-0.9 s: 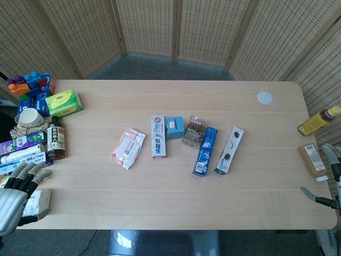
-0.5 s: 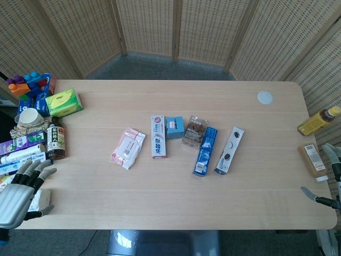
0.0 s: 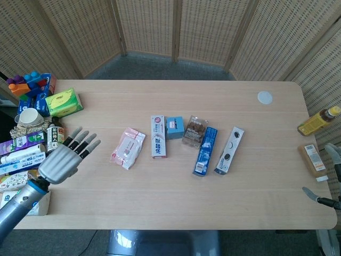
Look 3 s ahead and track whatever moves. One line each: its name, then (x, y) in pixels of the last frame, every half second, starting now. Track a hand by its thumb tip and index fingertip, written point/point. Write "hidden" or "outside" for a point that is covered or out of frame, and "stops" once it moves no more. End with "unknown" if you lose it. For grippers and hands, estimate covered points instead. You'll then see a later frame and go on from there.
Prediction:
pink wet wipes pack: (128, 148) (128, 148) (128, 148) (130, 148) (131, 147) (130, 140) (131, 132)
left robot hand: (77, 170)/(100, 141) (103, 157)/(120, 148) (116, 158)/(134, 150) (123, 158)/(142, 151) (124, 158)/(143, 153) (123, 153)/(141, 150) (125, 147)/(143, 146)
right robot hand: (303, 187)/(322, 146) (303, 186)/(326, 145) (307, 186)/(332, 144) (308, 186)/(335, 144) (308, 186)/(334, 144) (307, 187)/(333, 144) (306, 188)/(332, 145)

